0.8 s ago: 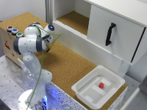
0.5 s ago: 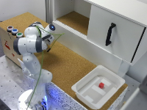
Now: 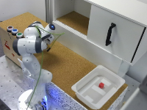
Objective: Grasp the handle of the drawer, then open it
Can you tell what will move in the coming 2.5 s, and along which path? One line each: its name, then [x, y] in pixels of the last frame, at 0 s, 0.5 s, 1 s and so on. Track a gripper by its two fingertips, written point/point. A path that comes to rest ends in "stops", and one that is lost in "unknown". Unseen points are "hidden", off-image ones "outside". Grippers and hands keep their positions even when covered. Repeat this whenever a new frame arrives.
wooden drawer: [29, 41] [29, 41] [29, 41] [29, 41] [30, 42] [34, 45]
gripper: [45, 42]/[39, 37] [44, 42]/[38, 37] [43, 42]/[41, 40] [43, 42]/[41, 40] [44, 42]/[43, 41] [48, 45]/[47, 43]

